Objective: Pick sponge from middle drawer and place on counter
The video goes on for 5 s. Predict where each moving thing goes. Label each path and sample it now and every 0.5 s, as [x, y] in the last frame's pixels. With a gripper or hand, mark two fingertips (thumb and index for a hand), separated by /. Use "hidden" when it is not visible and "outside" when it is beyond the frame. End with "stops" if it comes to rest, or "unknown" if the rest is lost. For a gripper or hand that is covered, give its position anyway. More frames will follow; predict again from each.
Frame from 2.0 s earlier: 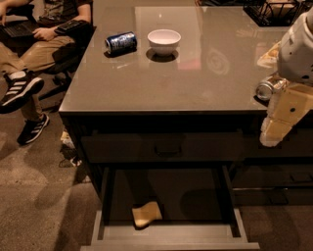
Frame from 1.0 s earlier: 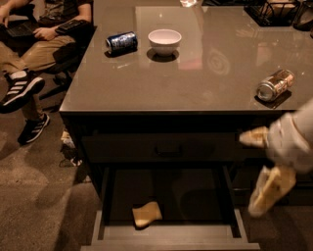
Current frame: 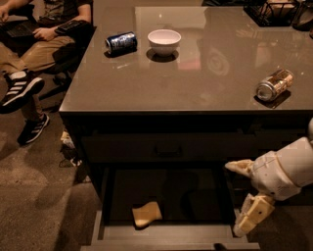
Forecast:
white robot gripper with yellow fingers: [226, 166]/[237, 233] [216, 174]/[226, 234] [209, 179]/[219, 235] [200, 180]/[204, 234] [189, 179]/[188, 229] [186, 179]/[185, 227] [176, 177]/[174, 223] [165, 179]/[163, 224] [156, 182]/[155, 226] [152, 185]/[150, 229] [148, 191]/[146, 228]
human hand on the left: [7, 16]/[3, 22] [6, 18]/[3, 25] [7, 20]/[6, 28] [9, 20]/[7, 28] outside outside outside outside outside outside outside

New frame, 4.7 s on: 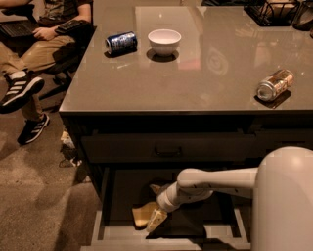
yellow sponge: [147, 214] [146, 214] [148, 212] [151, 209] [158, 206] [164, 206] [172, 201] [181, 192] [194, 175] [199, 167] [213, 145]
white robot gripper with yellow fingers: [150, 186]/[149, 230] [147, 194]/[145, 227] [146, 198]/[146, 222] [149, 200]/[149, 217] [156, 197]/[155, 214] [162, 196]/[162, 214] [170, 190]/[170, 210] [179, 181]/[179, 201] [192, 164]/[192, 185] [197, 156]/[197, 178] [210, 133]/[210, 157]

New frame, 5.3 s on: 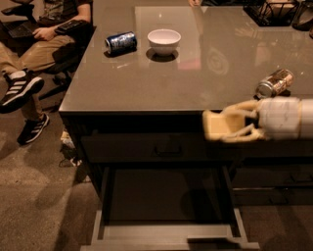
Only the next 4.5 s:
yellow sponge: [224, 126] [228, 112] [223, 97] [215, 81] [206, 70] [203, 67] [202, 63] [199, 74] [198, 78] [198, 78]
white robot gripper with yellow fingers: [222, 113]/[221, 139] [226, 98]/[225, 124] [221, 84]/[219, 110] [213, 69]/[211, 93] [205, 58]/[202, 81] [202, 56]/[199, 78] [201, 52]/[197, 74] [207, 42]/[198, 84] [216, 36]/[204, 88] [223, 33]/[209, 88]

